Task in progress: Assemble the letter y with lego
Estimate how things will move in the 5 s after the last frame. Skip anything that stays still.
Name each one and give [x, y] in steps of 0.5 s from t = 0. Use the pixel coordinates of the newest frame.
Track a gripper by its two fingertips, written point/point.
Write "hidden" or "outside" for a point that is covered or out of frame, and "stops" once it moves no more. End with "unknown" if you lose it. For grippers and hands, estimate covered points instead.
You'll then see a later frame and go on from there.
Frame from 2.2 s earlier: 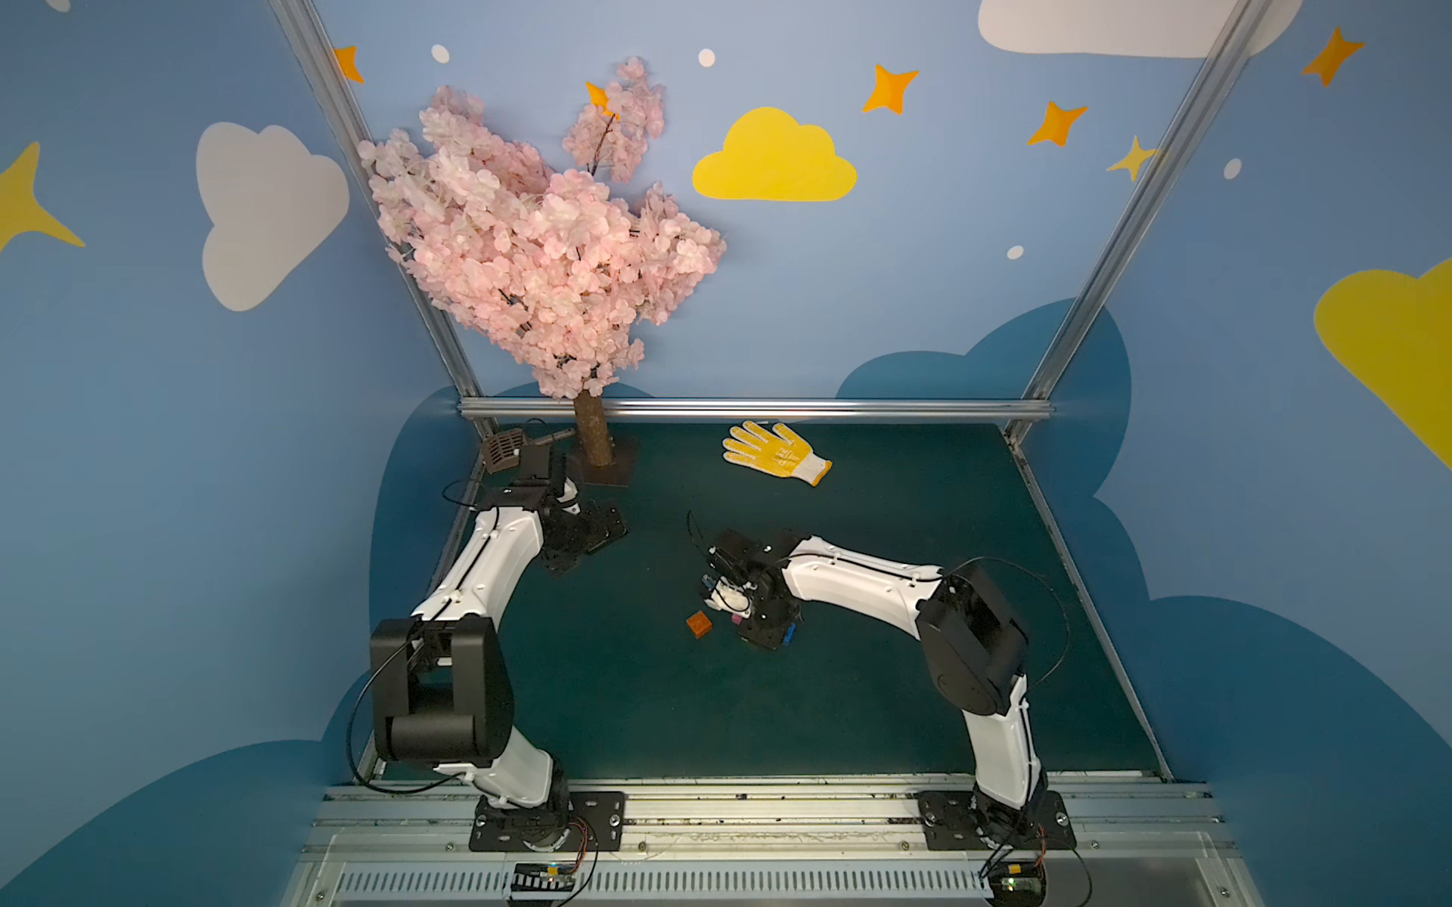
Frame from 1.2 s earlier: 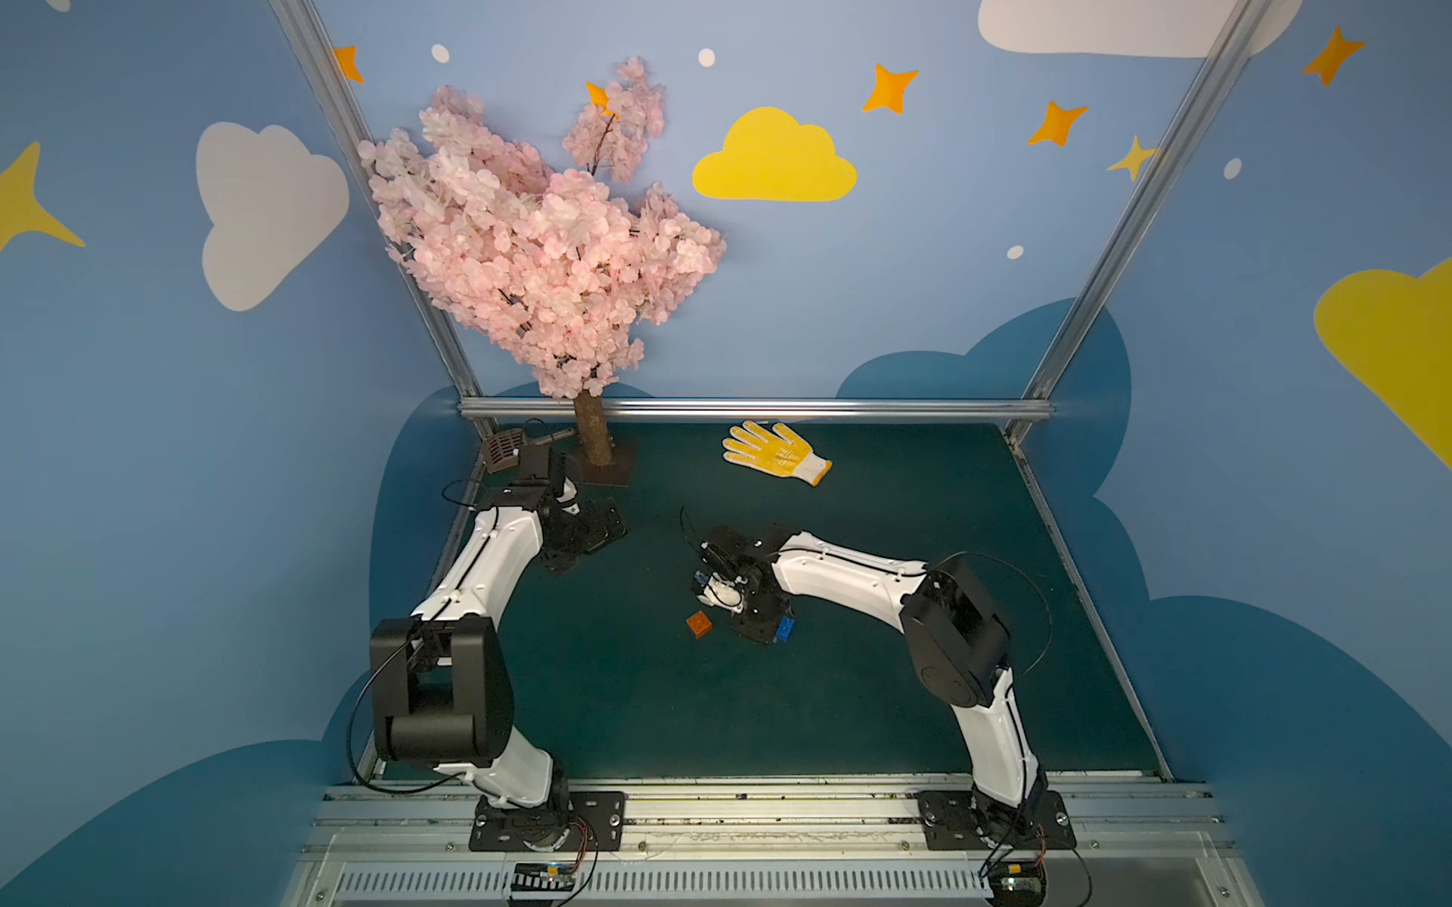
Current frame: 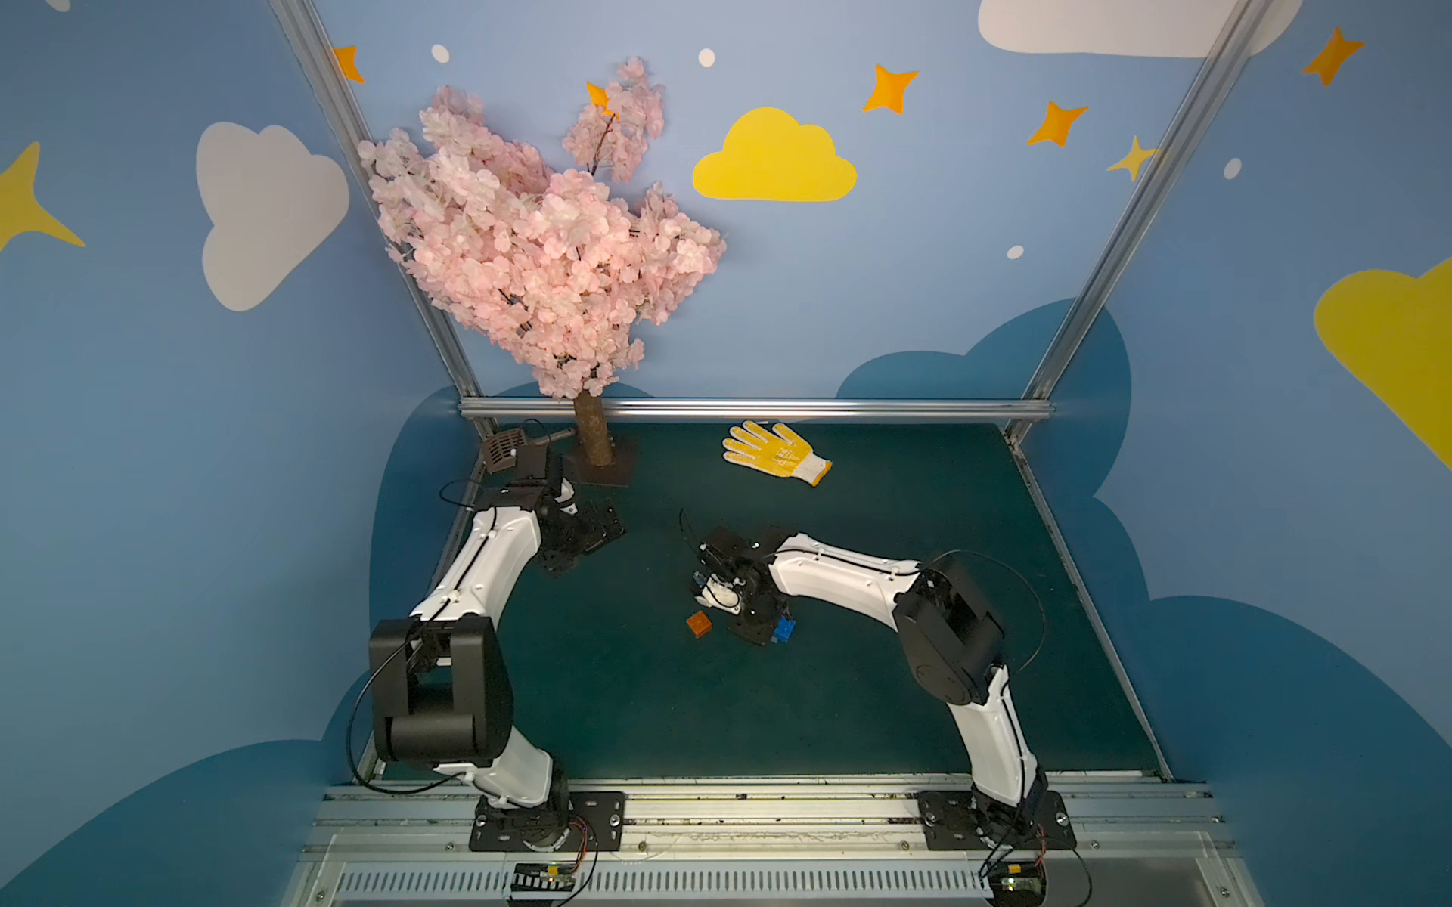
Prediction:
orange lego brick: [699, 624] [699, 624] [699, 624] [699, 624] [699, 624] [699, 625] [707, 634] [733, 650] [747, 659] stops
blue, pink and green lego assembly: [758, 619] [760, 619] [766, 615] [776, 608] [827, 584] [833, 590] [833, 590] [836, 590] [834, 597] [811, 620] [807, 609]
left gripper: [622, 535]/[613, 515] [622, 535]/[613, 515] [626, 539]/[617, 518] [633, 546]/[626, 524] [690, 597]/[698, 578] [685, 619]/[710, 609] [694, 629]/[719, 623] [720, 644]/[746, 642] [711, 630]/[739, 623] [652, 585]/[676, 568] [648, 594]/[673, 577]
right gripper: [753, 628]/[762, 610] [755, 628]/[765, 610] [761, 624]/[770, 606] [771, 617]/[780, 599] [820, 590]/[833, 574] [826, 596]/[839, 580] [827, 596]/[840, 580] [829, 596]/[843, 580] [828, 605]/[841, 588] [808, 629]/[817, 611] [803, 617]/[813, 600]

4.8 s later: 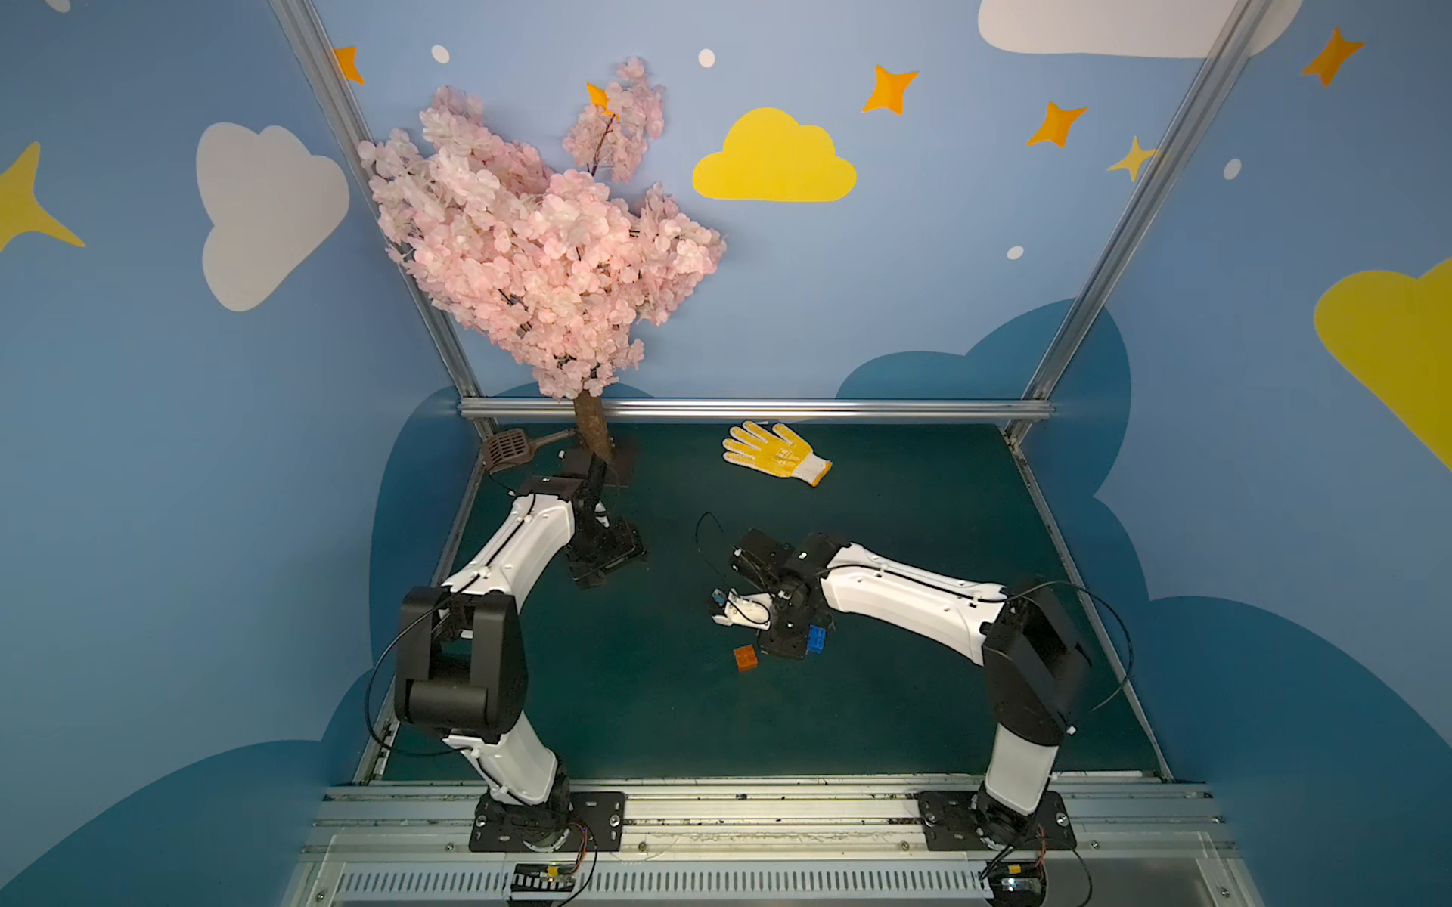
blue, pink and green lego assembly: [789, 635] [828, 581] [851, 580] [851, 582] [849, 584] [833, 601] [805, 622] [777, 643] [767, 649] stops
left gripper: [622, 569]/[640, 551] [678, 621]/[710, 608] [728, 655]/[758, 646] [726, 652]/[756, 650] [726, 649]/[758, 649] [695, 612]/[728, 603] [665, 595]/[691, 583] [634, 578]/[654, 563] stops
right gripper: [787, 644]/[794, 626] [821, 587]/[835, 572] [844, 587]/[858, 571] [844, 589]/[858, 573] [843, 591]/[856, 575] [827, 608]/[840, 592] [800, 630]/[810, 612] [774, 652]/[779, 632] [765, 658]/[769, 637] stops

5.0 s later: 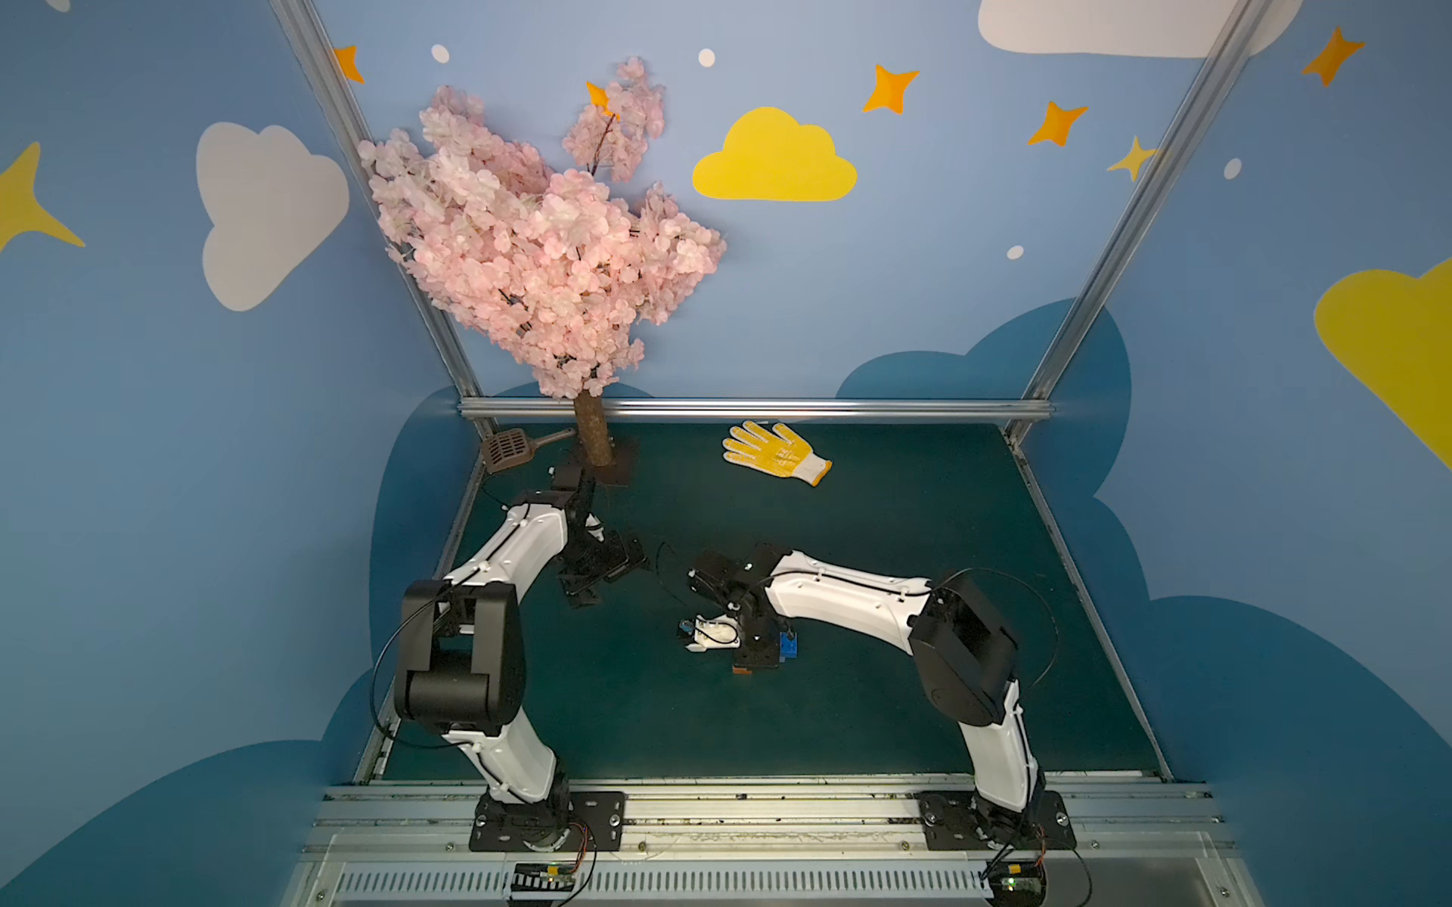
orange lego brick: [742, 662] [740, 662] [738, 662] [733, 660] [728, 664] [734, 661] [740, 652] [743, 633] stops
blue, pink and green lego assembly: [765, 649] [765, 647] [765, 646] [768, 644] [767, 651] [773, 651] [778, 648] [778, 628] [769, 610] stops
right gripper: [762, 658]/[767, 637] [761, 658]/[766, 638] [760, 658]/[765, 639] [754, 652]/[764, 634] [749, 655]/[760, 637] [753, 651]/[768, 635] [761, 643]/[779, 632] [761, 619]/[779, 613] [758, 596]/[776, 595] [772, 592]/[788, 593] [789, 618]/[791, 598]

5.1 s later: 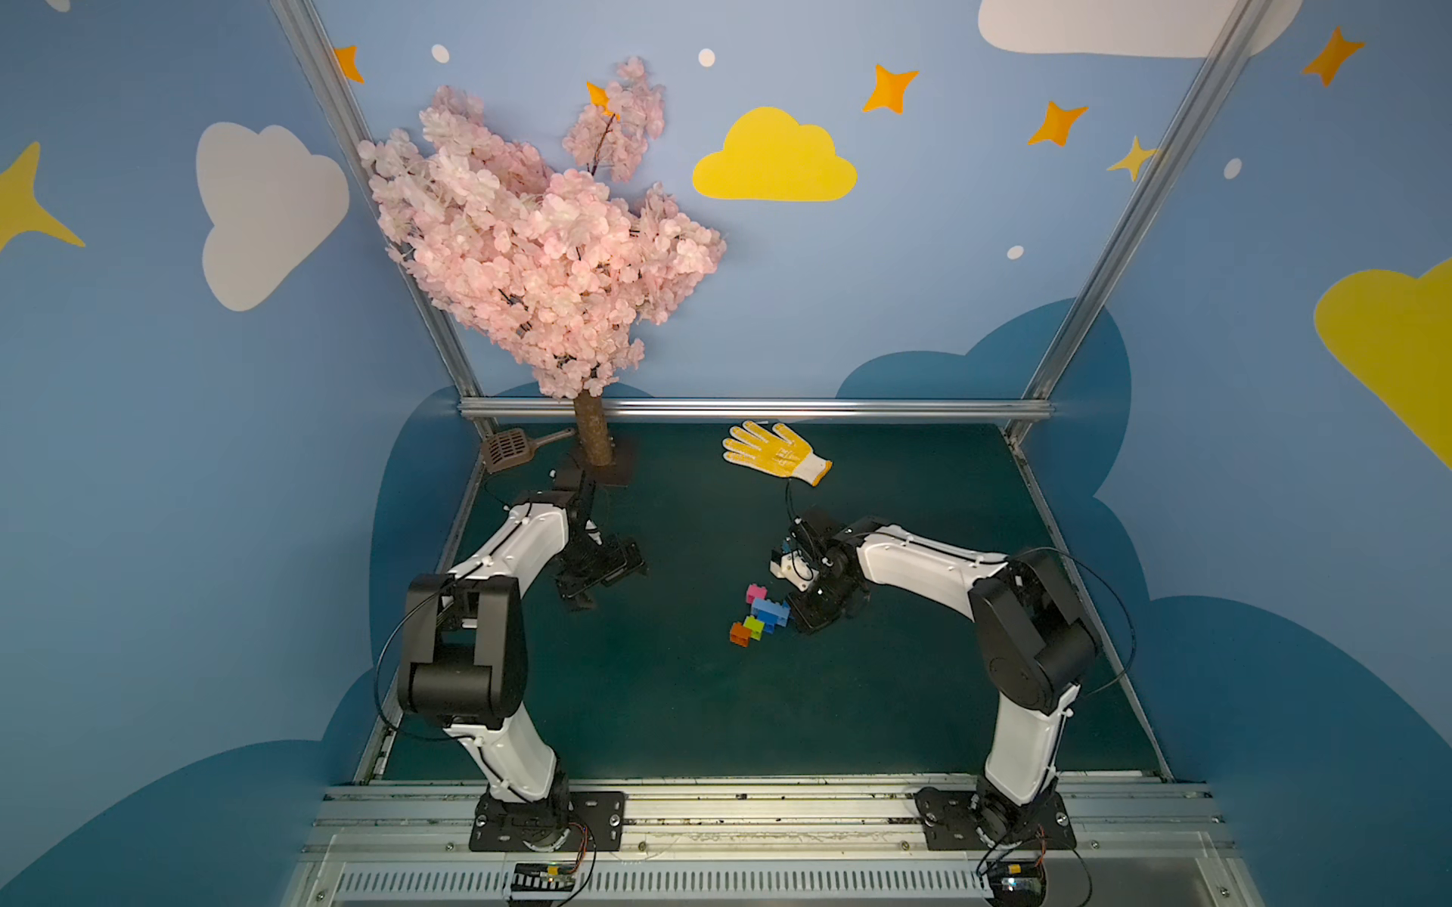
left gripper: [626, 578]/[644, 565] [626, 578]/[644, 565] [625, 569]/[633, 552] [614, 557]/[608, 533] [608, 570]/[601, 545] [613, 582]/[610, 559] stops
right gripper: [792, 624]/[792, 599] [787, 614]/[780, 590] [854, 592]/[848, 567] [935, 590]/[936, 565] [939, 603]/[943, 577] [928, 590]/[927, 563] [921, 578]/[916, 551] stops

